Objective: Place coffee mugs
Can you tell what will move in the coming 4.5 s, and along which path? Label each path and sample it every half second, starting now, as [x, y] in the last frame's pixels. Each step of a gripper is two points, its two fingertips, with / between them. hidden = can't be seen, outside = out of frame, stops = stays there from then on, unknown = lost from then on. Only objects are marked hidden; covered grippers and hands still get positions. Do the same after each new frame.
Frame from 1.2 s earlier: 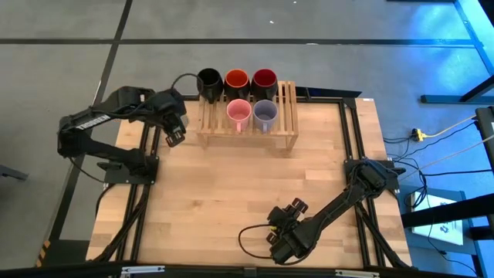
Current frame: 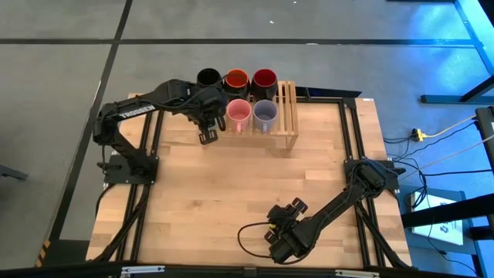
robot's left gripper: [213, 123]/[213, 124] [213, 121]/[213, 122] [215, 119]/[216, 122] [212, 117]/[213, 122] [205, 137]/[205, 137] [198, 152]/[198, 152] [204, 158]/[204, 159] [196, 158]/[196, 158] [193, 160]/[193, 160] [197, 158]/[197, 159]
robot's right gripper: [274, 217]/[281, 209] [274, 216]/[281, 208] [276, 215]/[283, 207] [278, 214]/[285, 206] [274, 181]/[276, 178] [274, 168]/[274, 168] [295, 168]/[294, 168] [307, 162]/[307, 162] stops

